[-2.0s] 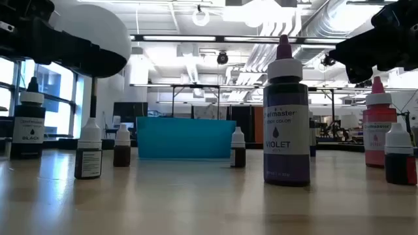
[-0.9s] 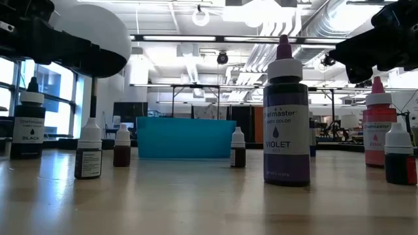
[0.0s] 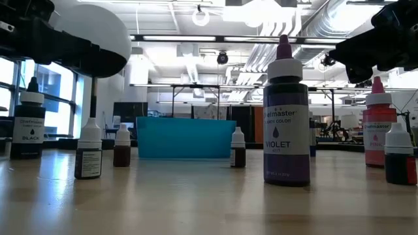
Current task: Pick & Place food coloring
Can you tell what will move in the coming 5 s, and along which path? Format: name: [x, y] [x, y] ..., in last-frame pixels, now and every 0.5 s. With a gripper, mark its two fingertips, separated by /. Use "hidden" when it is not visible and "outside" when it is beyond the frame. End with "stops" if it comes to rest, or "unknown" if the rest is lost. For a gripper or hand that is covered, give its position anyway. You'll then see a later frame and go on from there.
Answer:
large blue food coloring bottle: [308, 131] [308, 131] [308, 131] [308, 131] [308, 131] [308, 131] [308, 131] [308, 130] [307, 129] hidden [214, 87]
robot's left gripper: [97, 51]/[90, 48] [97, 51]/[90, 48] [97, 51]/[90, 48] [97, 50]/[90, 47] [99, 27]/[92, 22] [97, 9]/outside [111, 9]/outside [122, 15]/[118, 6] [123, 17]/[119, 9] [123, 17]/[119, 9] [125, 22]/[122, 15]
robot's right gripper: [336, 49]/[331, 54] [336, 49]/[331, 54] [336, 49]/[331, 54] [335, 42]/[330, 47] [330, 33]/[327, 37] [319, 63]/[318, 65] [309, 90]/[309, 92] [301, 108]/[302, 109] [297, 113]/[297, 113] [282, 47]/[281, 48] [211, 66]/[211, 67]

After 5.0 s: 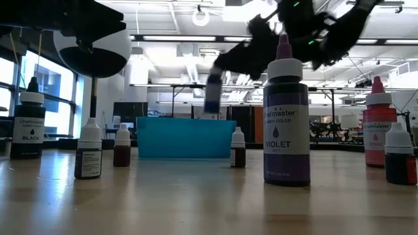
large blue food coloring bottle: [214, 87] [206, 127] stops
large black food coloring bottle: [29, 121] [29, 121] [29, 121] [27, 120] [24, 120] [19, 119] [30, 121] [33, 121] [42, 113] [83, 73] [176, 80]
robot's left gripper: [125, 22]/[122, 15] [124, 20]/[121, 11] [124, 21]/[121, 12] [116, 29]/[112, 21] [51, 78]/[49, 71] [31, 102]/[28, 100] [50, 75]/[48, 73] [37, 91]/[35, 90] [39, 96]/[37, 96] [81, 50]/[81, 50] [173, 61]/[173, 61]
robot's right gripper: [211, 66]/[211, 67] [203, 107]/[204, 108] [202, 104]/[205, 105] [213, 45]/[214, 49] [221, 56]/[221, 60] [222, 57]/[221, 60] [222, 57]/[221, 60] [223, 59]/[222, 62] [223, 60]/[223, 64] [249, 35]/[247, 39] [266, 31]/[263, 36]

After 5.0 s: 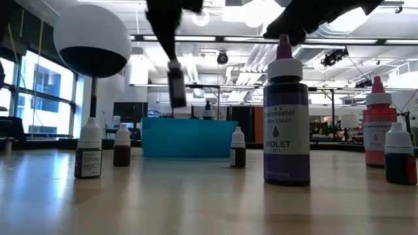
large blue food coloring bottle: [208, 128] [216, 128] [230, 128] stops
large black food coloring bottle: [176, 80] [192, 116] [200, 127] [213, 128] [216, 129] stops
large pink food coloring bottle: [379, 125] [379, 125] [379, 125] [379, 125] [379, 125] [379, 125] [383, 124] [384, 123] [319, 93] [215, 84] [206, 112]
teal plastic bin: [189, 138] [191, 138] [202, 138] stops
robot's left gripper: [173, 61]/[173, 61] [190, 96]/[190, 96] [200, 109]/[201, 109] [209, 111]/[210, 112] [215, 103]/[216, 104] [220, 43]/[221, 42] [217, 35]/[218, 34] [217, 39]/[218, 38] [200, 32]/[199, 31] outside [142, 45]/[140, 44]
robot's right gripper: [266, 31]/[263, 36] [269, 42]/[267, 46] [271, 45]/[269, 49] [272, 47]/[269, 51] [276, 53]/[274, 56] [312, 67]/[306, 72] [386, 92]/[372, 99] [380, 100]/[373, 103] [310, 61]/[308, 62] [216, 59]/[216, 60] [204, 95]/[204, 95]

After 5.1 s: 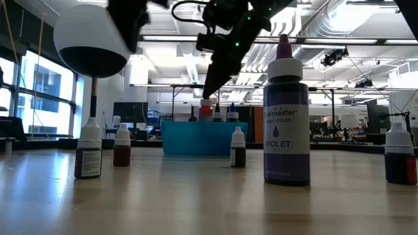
large pink food coloring bottle: [205, 116] [207, 127] stops
large violet food coloring bottle: [286, 116] [286, 116] [286, 116] [286, 116] [286, 116] [286, 116] [286, 116] [286, 116] [273, 101] [233, 51] [193, 104]
robot's left gripper: [134, 52]/[132, 51] [138, 51]/[136, 50] [138, 49]/[137, 47] [148, 53]/[146, 51] [220, 47]/[219, 41] [288, 42]/[288, 33] [290, 53]/[292, 36] [291, 83]/[293, 72] [292, 79]/[293, 78] [239, 24]/[240, 23] [198, 80]/[200, 80]
robot's right gripper: [204, 96]/[204, 95] [205, 108]/[205, 108] [206, 108]/[207, 106] [237, 58]/[235, 58] [301, 58]/[297, 62] [311, 72]/[306, 77] [314, 63]/[307, 68] stops

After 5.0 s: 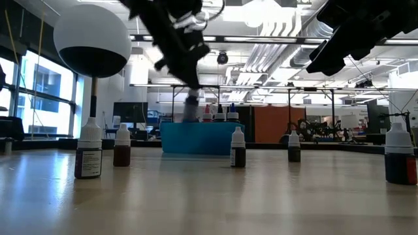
large violet food coloring bottle: [191, 108] [192, 125] [196, 127] stops
small white-capped dark bottle: [294, 147] [294, 147] [294, 147] [294, 147] [296, 146] [301, 146] [312, 147] [313, 147] [301, 139] [264, 125] [221, 119]
robot's left gripper: [197, 85]/[198, 85] [193, 103]/[194, 103] [201, 109]/[204, 109] [202, 96]/[207, 96] [205, 55]/[210, 54] [197, 37]/[201, 36] [195, 39]/[198, 38] [195, 39]/[199, 38] [195, 39]/[198, 39] [194, 39]/[198, 38] [190, 41]/[194, 41]
robot's right gripper: [314, 63]/[307, 69] [313, 63]/[306, 68] [313, 63]/[306, 68] [313, 63]/[306, 68] [300, 97]/[293, 101] [288, 150]/[284, 151] [287, 150]/[285, 150] [307, 141]/[302, 142] [311, 149]/[308, 149] [244, 85]/[244, 85] [219, 116]/[220, 116]

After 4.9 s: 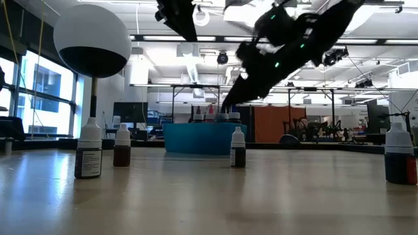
small white-capped dark bottle: [238, 148] [238, 148] [238, 148] [238, 148] [231, 141] [223, 134] hidden hidden hidden hidden hidden
robot's left gripper: [192, 40]/[195, 40] [187, 43]/[191, 43] [168, 48]/[167, 46] [104, 62]/[98, 63] [58, 46]/[53, 39] [56, 46]/[51, 37] [28, 42]/[18, 28] [12, 45]/[3, 28] outside outside outside
robot's right gripper: [222, 105]/[223, 105] [216, 113]/[216, 113] [242, 93]/[234, 97] [222, 136]/[214, 136] [233, 158]/[226, 157] [194, 84]/[194, 84] [203, 122]/[204, 122] [201, 117]/[203, 115] [198, 46]/[196, 50] [204, 11]/[202, 22] outside

